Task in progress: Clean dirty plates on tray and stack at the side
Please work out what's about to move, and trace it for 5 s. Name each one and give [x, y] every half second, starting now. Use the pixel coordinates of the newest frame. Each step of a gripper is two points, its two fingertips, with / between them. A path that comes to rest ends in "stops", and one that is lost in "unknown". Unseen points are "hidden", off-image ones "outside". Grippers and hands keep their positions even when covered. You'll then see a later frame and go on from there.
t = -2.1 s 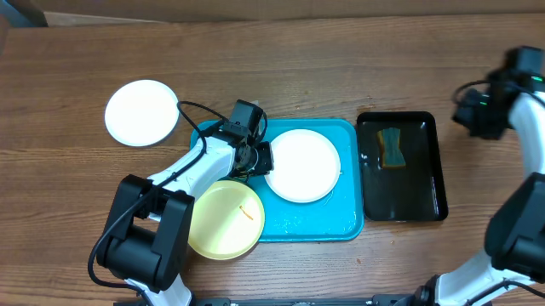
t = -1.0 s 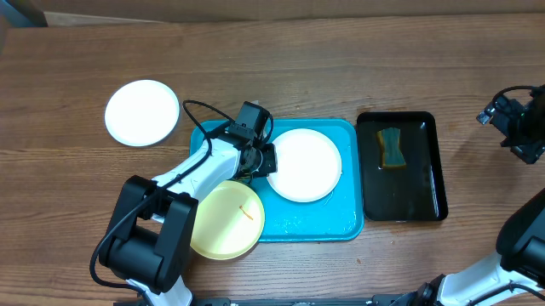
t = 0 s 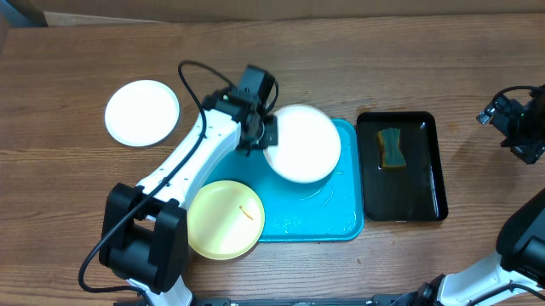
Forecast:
white plate: [301, 144] [355, 139] [401, 144] [410, 150] [372, 124] [232, 90] [157, 92] [150, 101] [143, 110] stops
robot's left gripper: [264, 137]/[264, 137] [308, 113]/[308, 114] [381, 127]/[381, 128] [396, 117]/[396, 117] [356, 118]/[356, 118] [188, 96]/[188, 96] [97, 127]/[97, 127] [107, 131]/[107, 131] [106, 149]/[130, 122] [146, 166]/[170, 142] [186, 205]/[229, 192]

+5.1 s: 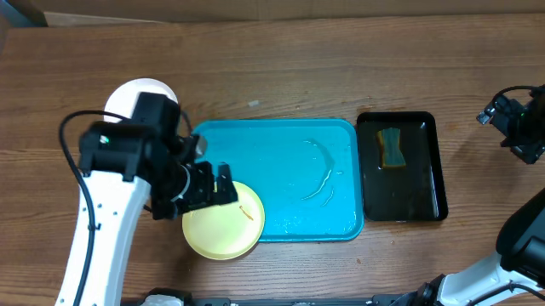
yellow plate: [224, 219] [224, 219] [225, 217] [228, 214] [230, 211] [234, 204] [238, 197] [241, 193] [244, 189] [254, 181] [255, 180]
robot's left gripper: [191, 210]/[236, 198] [191, 255]/[214, 244] [194, 256]/[206, 247] [197, 262]/[207, 253] [203, 253]/[206, 250] [214, 212]/[222, 207] [197, 199]/[207, 193] [203, 222]/[209, 219] [207, 203]/[211, 201] [215, 192]/[222, 188] [206, 166]/[217, 162]

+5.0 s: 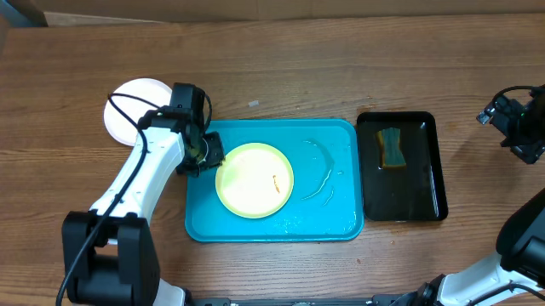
yellow plate: [255, 180] [258, 171] [267, 160] stops
robot's left gripper: [206, 166]/[217, 162] [223, 182]/[223, 182] [232, 174]/[242, 169] [233, 171]/[243, 167] [234, 173]/[245, 169] [219, 172]/[234, 166] [219, 173]/[242, 165] stops
robot's right gripper: [480, 120]/[512, 149] [479, 120]/[512, 149] [480, 120]/[512, 149] [480, 119]/[512, 148] [467, 103]/[495, 130] [438, 98]/[471, 119] [387, 128]/[413, 135] [380, 158]/[408, 163] [387, 163]/[405, 167] [383, 142]/[407, 146] [386, 154]/[401, 157]

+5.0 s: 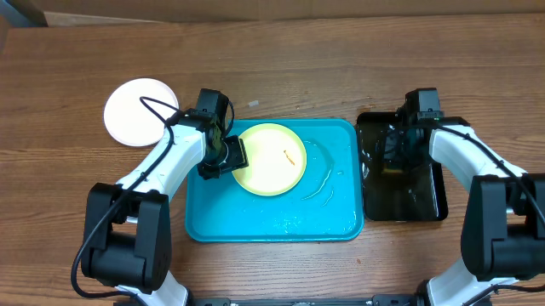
green and yellow sponge: [393, 155] [393, 155] [393, 156] [394, 152] [402, 144] [404, 144] [398, 143] [395, 135] [329, 122] hidden [288, 163]
robot's left gripper: [222, 171]/[244, 163] [227, 169]/[241, 164] [227, 172]/[237, 168] [231, 169]/[234, 168] stops
robot's right gripper: [385, 153]/[401, 156] [386, 156]/[402, 159] [388, 156]/[399, 158] [394, 158]/[394, 158] [405, 144]/[405, 144] [409, 142]/[409, 142] [406, 144]/[406, 144] [404, 135]/[404, 135] [323, 128]/[323, 128] [295, 145]/[295, 145] [297, 154]/[297, 154]

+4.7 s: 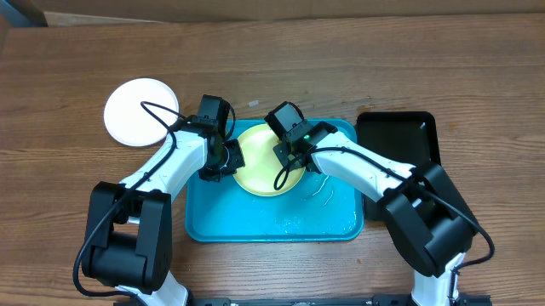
yellow plate: [269, 160] [268, 163] [269, 161] [269, 160] [269, 160] [269, 160] [267, 160] [266, 160] [309, 148] [351, 136] [389, 124]
green and yellow sponge: hidden [288, 163] [310, 141] [359, 134] [412, 146] stops
robot's left gripper: [232, 169]/[232, 169] [232, 169]/[232, 169] [232, 169]/[232, 169] [231, 169]/[232, 169] [231, 169]/[232, 169] [230, 170]/[234, 168] [230, 169]/[234, 168] [229, 169]/[229, 169] [224, 124]/[224, 124] [285, 104]/[285, 104] [351, 111]/[351, 111]
robot's right gripper: [297, 150]/[297, 150] [292, 162]/[292, 162] [272, 154]/[272, 154] [376, 130]/[376, 130] [408, 149]/[409, 150] [400, 131]/[419, 137] [445, 109]/[471, 125] [453, 106]/[486, 130] stops

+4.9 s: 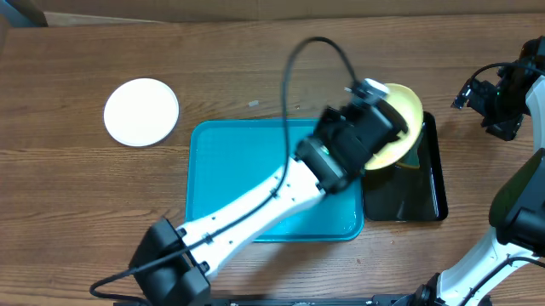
yellow plate: [386, 127] [401, 114] [405, 96] [346, 91] [286, 85] [234, 93] [183, 103] [142, 111] stops
robot's left gripper: [342, 110]/[342, 110] [377, 100]/[377, 100] [389, 84]/[389, 84] [368, 125]/[368, 125] [269, 87]/[269, 87] [120, 104]/[120, 104] [97, 128]/[97, 128] [124, 119]/[139, 101] [153, 123]/[162, 95] [136, 139]/[156, 112] [115, 151]/[143, 127]

